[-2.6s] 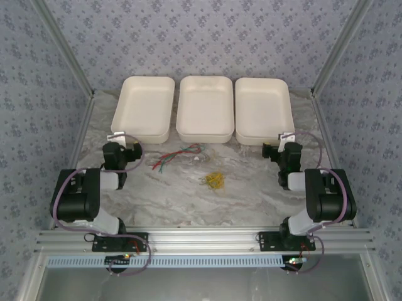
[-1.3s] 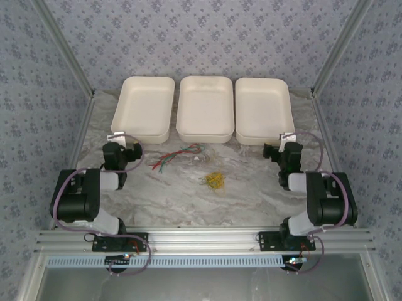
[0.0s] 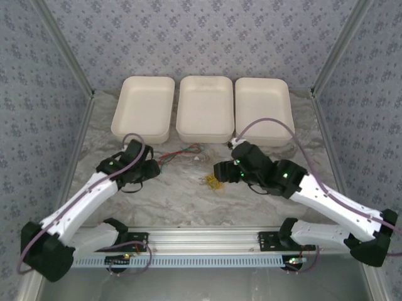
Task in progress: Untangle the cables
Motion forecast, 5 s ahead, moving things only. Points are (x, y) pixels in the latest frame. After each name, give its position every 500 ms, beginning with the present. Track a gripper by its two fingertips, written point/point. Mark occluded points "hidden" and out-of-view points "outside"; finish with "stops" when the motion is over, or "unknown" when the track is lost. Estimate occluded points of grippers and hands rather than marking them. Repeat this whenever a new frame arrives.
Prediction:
red cable: (180, 153) (180, 153) (180, 152) (182, 147) (187, 139) (192, 130) (196, 131) (201, 136) (211, 135) (217, 131) (215, 132)
red cable: (178, 154) (178, 153) (178, 153) (181, 148) (185, 140) (189, 131) (194, 133) (199, 138) (209, 138) (215, 135) (214, 137)
green cables: (180, 154) (181, 154) (181, 154) (183, 149) (188, 140) (192, 132) (196, 133) (201, 138) (210, 137) (216, 133) (215, 133)
yellow cable bundle: (214, 181) (214, 181) (214, 181) (219, 179) (228, 175) (237, 172) (240, 171) stops
robot's left gripper: (144, 174)/(155, 169) (153, 170)/(163, 168) (159, 162)/(168, 162) (163, 166)/(167, 166) (167, 164)/(167, 164) (173, 155)/(174, 155) (181, 156)/(181, 155) (190, 161)/(190, 161) (179, 140)/(190, 140) (210, 146)/(217, 150) (214, 144)/(215, 145)
robot's right gripper: (217, 168)/(233, 165) (209, 173)/(224, 170) (201, 175)/(215, 174) (196, 176)/(210, 176) (210, 179)/(217, 181) (220, 149)/(235, 153) (196, 128)/(206, 139) (203, 120)/(205, 122) (217, 113)/(218, 114) (209, 114)/(209, 114) (209, 115)/(210, 116)

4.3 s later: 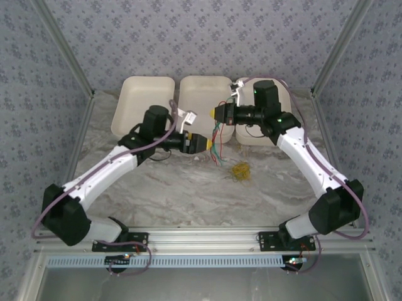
red cable: (217, 130) (215, 132) hidden hidden (198, 134) (198, 135) (203, 135) (204, 148) (200, 150) (195, 145) (165, 135)
red cable: (215, 134) (214, 137) hidden hidden (199, 139) (199, 141) (202, 142) (204, 153) (213, 156) (229, 152) (209, 162)
green cables: (217, 133) (215, 133) hidden hidden (201, 131) (201, 133) (204, 133) (207, 135) (216, 139) (231, 142) (209, 150)
robot's left gripper: (203, 142)/(211, 144) (219, 146)/(220, 146) (211, 146)/(212, 146) (203, 148)/(203, 149) (201, 149)/(202, 149) (202, 149)/(202, 150) (200, 151)/(200, 151) (183, 144)/(192, 147) (193, 141)/(202, 144) (173, 140)/(173, 140) (152, 138)/(153, 138)
robot's right gripper: (211, 114)/(212, 114) (207, 114)/(208, 114) (218, 121)/(220, 122) (226, 118)/(234, 121) (212, 125)/(218, 127) (208, 108)/(214, 110) (214, 108)/(214, 108) (213, 115)/(214, 115) (207, 122)/(208, 122) (246, 120)/(246, 120) (231, 123)/(232, 123)

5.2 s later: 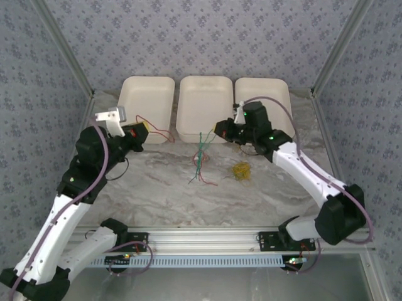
red cable: (153, 130) (166, 135) (177, 134) (182, 137) (186, 142) (196, 136) (206, 127) (215, 123) (205, 127) (174, 118) (145, 88)
red cable: (202, 166) (207, 178) (208, 182) stops
green cables: (201, 154) (201, 171) (201, 175) stops
robot's left gripper: (147, 124)/(147, 124) (160, 127)/(160, 127) (170, 127)/(170, 127) (175, 130)/(175, 130) (180, 137)/(180, 137) (181, 148)/(182, 148) (203, 151)/(203, 152) (223, 150)/(223, 151) (202, 138)/(202, 138) (156, 107)/(156, 107) (134, 79)/(134, 79)
robot's right gripper: (214, 129)/(215, 129) (210, 139)/(215, 143) (214, 132)/(218, 142) (199, 138)/(200, 151) (195, 135)/(194, 146) (214, 114)/(214, 114) (217, 81)/(218, 81) (211, 83)/(211, 83) (221, 64)/(235, 72) (244, 72)/(260, 81) (232, 108)/(248, 115)

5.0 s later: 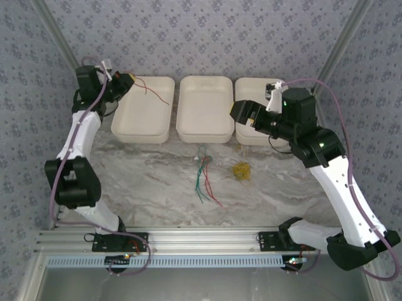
red cable: (145, 88) (145, 104) (144, 120) (144, 126) stops
red cable: (209, 182) (209, 182) (209, 182) (209, 182) (208, 182) (206, 181) (206, 180) (208, 176) (210, 173) (215, 169) (233, 157)
green cables: (201, 176) (201, 176) (201, 176) (201, 176) (201, 176) (200, 176) (199, 177) (199, 178) (198, 179) (199, 180) (189, 180)
robot's left gripper: (134, 79)/(134, 78) (139, 97)/(140, 96) (132, 122)/(142, 111) (133, 112)/(145, 105) (176, 167)/(183, 164) (186, 170)/(193, 167) (184, 166)/(185, 165) (184, 174)/(188, 173) (191, 180)/(200, 178) (201, 175)/(208, 175) (193, 173)/(194, 173)
robot's right gripper: (232, 108)/(248, 115) (230, 114)/(247, 120) (223, 119)/(239, 124) (220, 143)/(233, 146) (209, 175)/(217, 176) (203, 166)/(210, 167) (199, 170)/(207, 169) (202, 169)/(202, 169) (206, 154)/(207, 154) (214, 158)/(215, 158) (233, 149)/(234, 149)

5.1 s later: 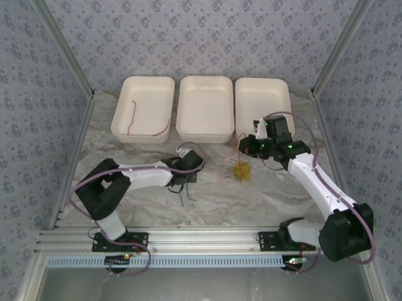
red cable: (237, 154) (235, 144) (232, 133) (224, 133) (213, 139) (204, 144) (201, 140) (200, 135) (196, 119) (168, 67) (134, 72)
green cables: (187, 180) (186, 176) (185, 172) stops
robot's left gripper: (187, 173)/(187, 173) (173, 163)/(184, 162) (203, 155)/(217, 157) (214, 157)/(214, 157) (173, 112)/(174, 113) (165, 107)/(166, 107) (154, 108)/(155, 109) (148, 119)/(148, 119) (148, 101)/(149, 102) (122, 80)/(122, 80) (105, 94)/(105, 93)
robot's right gripper: (238, 147)/(239, 147) (240, 138)/(241, 138) (238, 123)/(238, 123) (236, 124)/(237, 124) (222, 157)/(223, 156) (215, 168)/(215, 167) (225, 154)/(226, 154) (230, 144)/(230, 144) (223, 158)/(233, 149) (231, 150)/(242, 144) (231, 151)/(241, 148)

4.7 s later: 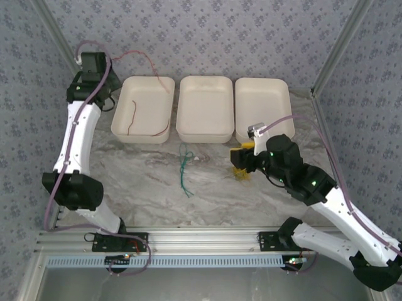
red cable: (138, 63) (132, 79) (134, 82) (136, 91) (138, 101) (140, 109) stops
green cables: (185, 170) (185, 170) (185, 170) (185, 170) (185, 170) (185, 170) (186, 169) (187, 167) (196, 161) (206, 155) (212, 151)
robot's left gripper: (106, 81)/(107, 81) (115, 103)/(115, 102) (125, 113)/(125, 112) (132, 132)/(136, 114) (128, 112)/(135, 97) (175, 179)/(186, 176) (177, 185)/(187, 183) (185, 180)/(186, 180) (201, 164)/(201, 164) (206, 167)/(206, 168) (208, 169)/(208, 169)
robot's right gripper: (231, 150)/(242, 146) (232, 151)/(243, 148) (236, 152)/(247, 149) (239, 152)/(249, 149) (238, 154)/(248, 152) (226, 177)/(234, 177) (224, 176)/(232, 177) (226, 176)/(233, 176) (227, 150)/(233, 152) (218, 133)/(223, 137) (219, 131)/(219, 132)

